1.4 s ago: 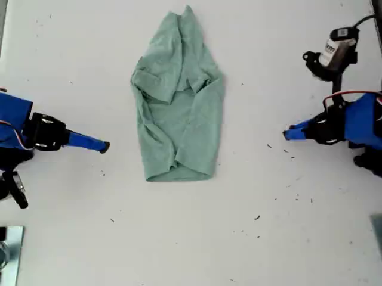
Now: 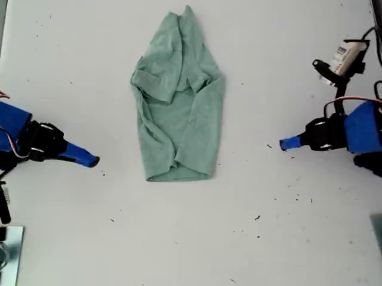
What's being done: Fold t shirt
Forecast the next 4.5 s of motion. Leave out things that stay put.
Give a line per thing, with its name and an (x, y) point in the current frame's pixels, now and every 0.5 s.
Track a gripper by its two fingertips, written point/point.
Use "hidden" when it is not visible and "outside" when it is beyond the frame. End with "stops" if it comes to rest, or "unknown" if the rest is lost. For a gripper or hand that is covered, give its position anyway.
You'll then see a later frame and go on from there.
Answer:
green t-shirt: (178, 104) (178, 104) (178, 104) (178, 104) (178, 105) (176, 123) (173, 118) (170, 93) (171, 86) (171, 85)
robot's left gripper: (88, 165)/(88, 165) (80, 184)/(80, 184) (119, 182)/(136, 190) (137, 153)/(157, 160) (144, 156)/(149, 158) (150, 178)/(150, 178) (154, 159)/(155, 159) (151, 81)/(155, 81) (104, 37)/(113, 33) (101, 133)/(101, 133)
robot's right gripper: (284, 142)/(283, 142) (257, 155)/(257, 155) (225, 162)/(200, 172) (217, 153)/(192, 161) (218, 152)/(205, 156) (214, 169)/(213, 170) (199, 143)/(198, 144) (188, 72)/(178, 75) (218, 33)/(208, 31) (279, 114)/(276, 114)

